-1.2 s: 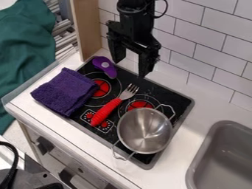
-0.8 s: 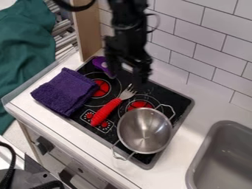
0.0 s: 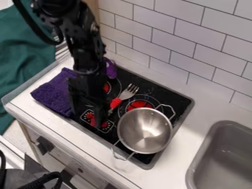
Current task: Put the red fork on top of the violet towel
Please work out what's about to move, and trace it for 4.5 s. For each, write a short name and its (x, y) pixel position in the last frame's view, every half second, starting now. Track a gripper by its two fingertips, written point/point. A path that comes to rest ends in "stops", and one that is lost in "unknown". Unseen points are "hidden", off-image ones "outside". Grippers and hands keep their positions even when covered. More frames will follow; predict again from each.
red-handled fork: (114, 105) (114, 105) (111, 104) (105, 102) (94, 80) (73, 78) (58, 84) (60, 84) (61, 84) (63, 85)
black robot gripper: (75, 113)/(99, 127) (83, 114)/(107, 126) (93, 107)/(113, 115) (95, 101)/(107, 107) (91, 80)/(101, 85) (69, 79)/(79, 83) (50, 86)/(60, 91) (56, 80)/(69, 86) (62, 73)/(81, 82) (67, 67)/(91, 79)

